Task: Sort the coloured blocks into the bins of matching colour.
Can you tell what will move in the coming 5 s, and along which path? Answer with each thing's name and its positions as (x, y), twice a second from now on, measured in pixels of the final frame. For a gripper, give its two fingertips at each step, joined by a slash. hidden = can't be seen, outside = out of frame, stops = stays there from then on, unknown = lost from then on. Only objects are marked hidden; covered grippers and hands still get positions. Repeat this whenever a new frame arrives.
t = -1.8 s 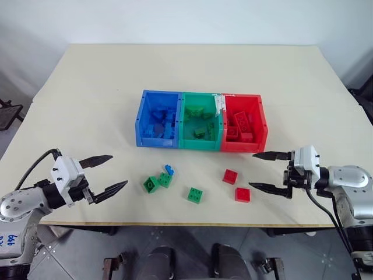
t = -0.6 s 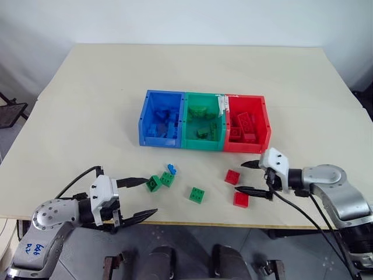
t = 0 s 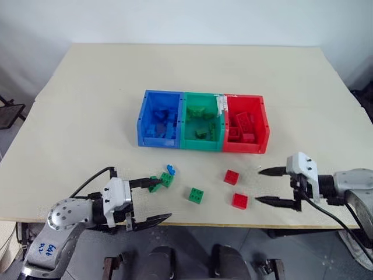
red block: (240, 201) (240, 185) (241, 170) (243, 136) (242, 119) (240, 123) (242, 123) (243, 123) (242, 123) stops
red block: (231, 177) (231, 177) (230, 177) (231, 177) (230, 177) (228, 176) (228, 169) (228, 159) (231, 138) (234, 110) (234, 110)
left gripper: (163, 181)/(173, 213) (161, 177)/(169, 209) (158, 174)/(166, 205) (145, 167)/(158, 194) (149, 163)/(161, 190) (168, 163)/(175, 193) (161, 164)/(169, 194) (153, 166)/(163, 195) (147, 164)/(159, 193) (141, 159)/(156, 187) (150, 160)/(162, 188)
right gripper: (258, 173)/(255, 198) (253, 167)/(248, 187) (247, 162)/(242, 175) (250, 121)/(238, 132) (267, 116)/(253, 131) (291, 149)/(279, 172) (267, 152)/(258, 170) (242, 153)/(236, 165) (240, 132)/(230, 144) (252, 95)/(234, 111) (268, 135)/(259, 159)

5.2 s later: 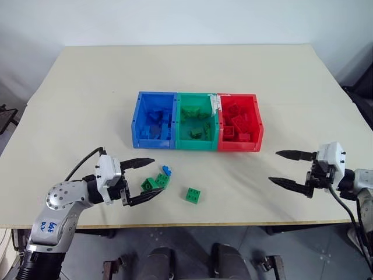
green block: (193, 195) (193, 193) (194, 191) (194, 128) (194, 118) (194, 117) (196, 116) stops
small blue block: (167, 171) (167, 171) (168, 171) (166, 171) (165, 172) (165, 172) (166, 172) (168, 171) (169, 170) (173, 170) (174, 152)
left gripper: (155, 160)/(164, 188) (150, 167)/(159, 196) (142, 174)/(152, 204) (133, 169)/(147, 196) (119, 168)/(134, 192) (118, 167)/(128, 189) (141, 160)/(143, 179) (164, 153)/(159, 169) (174, 159)/(169, 173) (177, 163)/(174, 174) (174, 150)/(174, 155)
right gripper: (275, 153)/(268, 178) (237, 166)/(233, 188) (208, 178)/(204, 194) (197, 125)/(189, 135) (214, 118)/(206, 138) (237, 144)/(232, 172) (249, 155)/(243, 182) (261, 166)/(255, 192) (261, 166)/(253, 192) (258, 166)/(251, 193) (253, 157)/(245, 186)

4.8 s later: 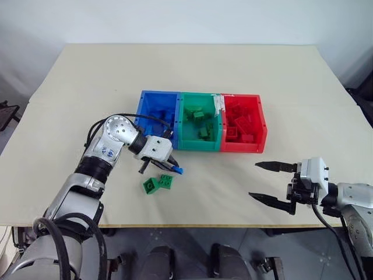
small blue block: (177, 170) (169, 126) (163, 114) (164, 116) stops
green block: (166, 181) (166, 181) (163, 182) (164, 181) (165, 181) (166, 181) (168, 180) (172, 163) (168, 164) (158, 179) (158, 178)
green block: (151, 185) (152, 185) (149, 186) (150, 185) (151, 183) (152, 181) (153, 179) (156, 163) (152, 164) (145, 180) (145, 178)
left gripper: (179, 167)/(177, 172) (168, 124)/(169, 129) (149, 105)/(160, 123) (101, 145)/(114, 168) (115, 161)/(123, 181) (145, 168)/(149, 185) (170, 174)/(169, 187) (171, 157)/(174, 171) (168, 157)/(171, 173) (163, 170)/(163, 192) (163, 170)/(164, 188)
right gripper: (255, 164)/(248, 193) (251, 145)/(241, 175) (252, 139)/(241, 168) (247, 151)/(242, 180) (246, 159)/(242, 188) (246, 165)/(242, 195) (246, 170)/(242, 200) (261, 161)/(250, 187) (268, 155)/(253, 179) (264, 155)/(251, 179) (266, 158)/(254, 184)

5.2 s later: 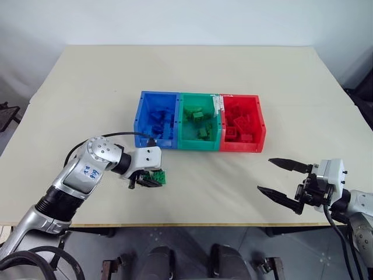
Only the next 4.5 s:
green block: (159, 177) (194, 136) (190, 132) (187, 132) (189, 132) (188, 132) (190, 132) stops
green block: (145, 177) (146, 176) (145, 177) (141, 178) (144, 177) (146, 174) (148, 174) (150, 176) (168, 150) (194, 117)
left gripper: (162, 171)/(163, 185) (193, 130)/(198, 144) (203, 107)/(212, 123) (154, 135)/(163, 159) (122, 161)/(133, 186) (139, 160)/(156, 180) (146, 163)/(164, 183) (149, 168)/(162, 182) (169, 143)/(178, 155) (196, 110)/(205, 124)
right gripper: (268, 160)/(257, 187) (270, 153)/(255, 178) (282, 136)/(259, 156) (253, 150)/(244, 177) (236, 156)/(234, 186) (240, 161)/(239, 191) (242, 161)/(240, 190) (242, 160)/(239, 189) (259, 153)/(249, 179) (283, 143)/(262, 163)

